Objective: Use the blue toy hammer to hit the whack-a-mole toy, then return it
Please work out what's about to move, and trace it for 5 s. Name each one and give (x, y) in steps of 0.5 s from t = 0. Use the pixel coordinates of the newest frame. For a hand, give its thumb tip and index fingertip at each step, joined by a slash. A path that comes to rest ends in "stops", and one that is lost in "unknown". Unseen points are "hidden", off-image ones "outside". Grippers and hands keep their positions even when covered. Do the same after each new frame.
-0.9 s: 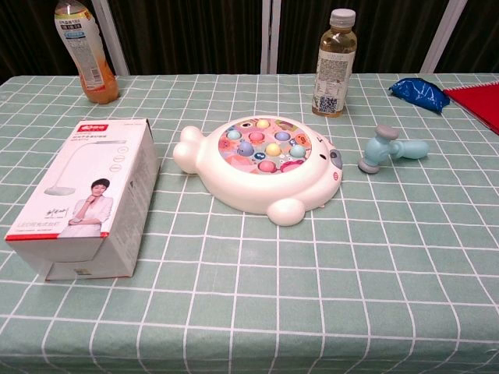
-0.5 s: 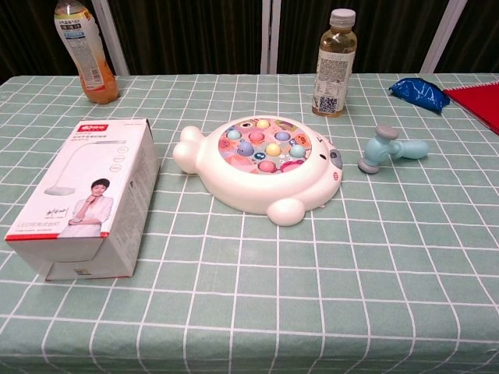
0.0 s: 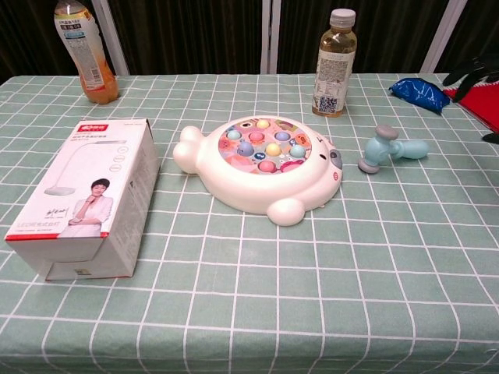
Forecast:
blue toy hammer: (391, 149) (391, 149) (391, 149) (391, 148) (392, 143) (398, 129) (350, 112) (316, 126) (301, 124) (283, 125) (305, 103)
five-fingered robot hand: (483, 138)/(455, 100) (416, 153)/(397, 126) (392, 159)/(377, 135) (390, 155)/(377, 133) (390, 151)/(379, 129) (394, 136)/(384, 114) (347, 119)/(328, 93) (310, 132)/(290, 108) (295, 130)/(274, 105) (279, 132)/(257, 107) (301, 110)/(283, 84)

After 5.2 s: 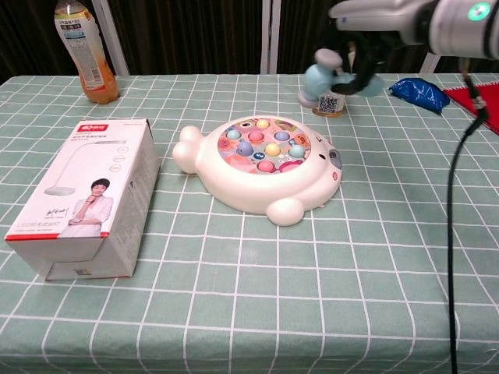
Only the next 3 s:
blue toy hammer: (337, 81) (407, 127) (393, 150) (390, 148) stops
five-fingered robot hand: (333, 88)/(319, 61) (402, 134)/(391, 111) (391, 157)/(380, 135) (395, 159)/(375, 137) (399, 158)/(375, 136) (403, 154)/(378, 131) (404, 147)/(378, 123)

